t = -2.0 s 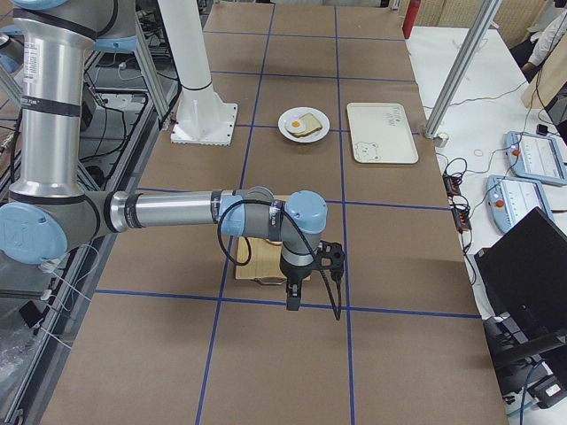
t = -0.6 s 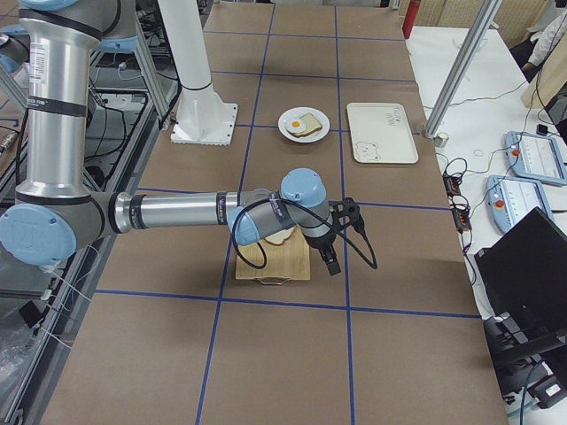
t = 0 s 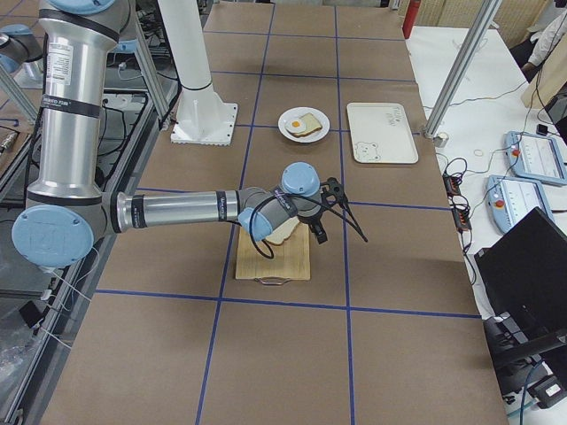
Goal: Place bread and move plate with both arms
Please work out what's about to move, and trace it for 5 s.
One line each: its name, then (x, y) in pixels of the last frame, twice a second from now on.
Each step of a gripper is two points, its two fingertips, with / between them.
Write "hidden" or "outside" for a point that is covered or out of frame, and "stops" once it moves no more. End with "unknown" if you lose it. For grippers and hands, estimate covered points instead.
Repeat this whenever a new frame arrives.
robot's right gripper: (307, 213)/(319, 237) (289, 214)/(298, 235) (278, 232)/(285, 248) (278, 235)/(284, 249) (278, 235)/(283, 247) (277, 235)/(282, 246) (276, 239)/(281, 249) (278, 241)/(280, 246) (278, 241)/(279, 245) stops

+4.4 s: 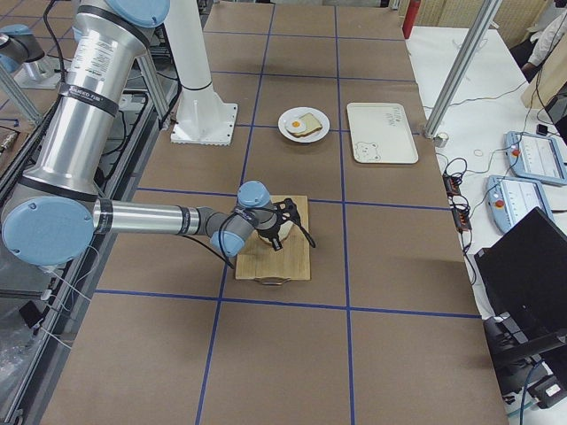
plain bread slice: (276, 229) hidden hidden hidden hidden hidden hidden hidden (299, 121) stops
robot's right gripper: (277, 244)/(278, 245) (277, 243)/(277, 244) (275, 237)/(275, 238) (277, 233)/(278, 234) (278, 227)/(279, 228) (283, 221)/(283, 222) (303, 193)/(304, 195) (320, 146)/(320, 147) (313, 117)/(313, 118) (303, 110)/(303, 111) (300, 121)/(300, 121)

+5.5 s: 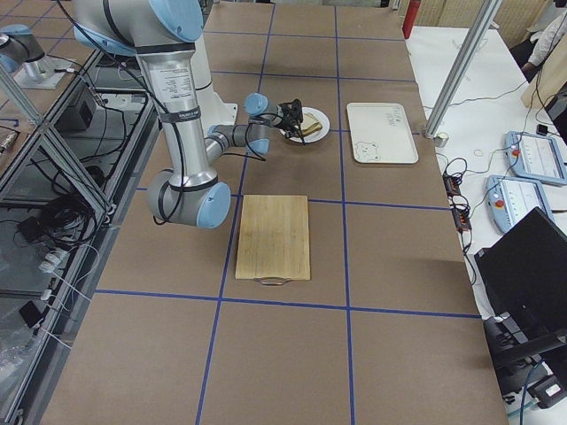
robot's left gripper: outside outside outside (333, 19)/(333, 17) (318, 53)/(320, 50) (299, 82)/(301, 80) (293, 107)/(295, 105) (294, 111)/(295, 111) stops
robot's right gripper: (298, 126)/(298, 130) (310, 124)/(311, 141) (333, 154)/(338, 173) (332, 209)/(339, 233) (302, 261)/(308, 290) (294, 270)/(300, 301) (298, 268)/(304, 300) stops

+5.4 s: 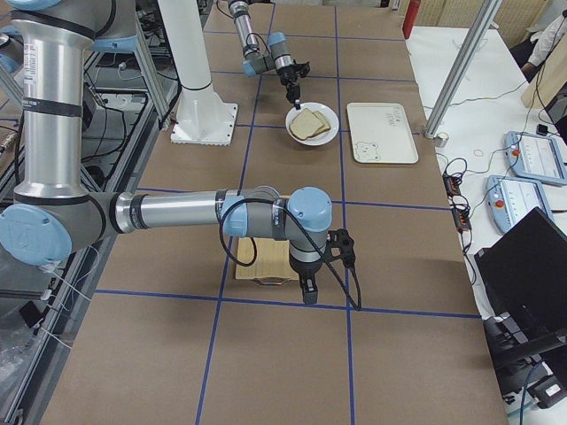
plain bread slice: (306, 124) (340, 123) (374, 121) (391, 122) (388, 126) (386, 130) stops
round white plate: (312, 124) (344, 122) (376, 120) (392, 120) (388, 124) (385, 128) stops
bread slice with fried egg: (312, 125) (344, 123) (377, 122) (393, 123) (390, 127) (387, 131) stops
robot's left gripper: (301, 109)/(301, 108) (326, 100)/(326, 100) (365, 106)/(366, 105) (372, 114)/(372, 114) (355, 114)/(364, 109) (340, 85)/(348, 83) (333, 47)/(332, 52) (335, 8)/(329, 16) outside outside outside

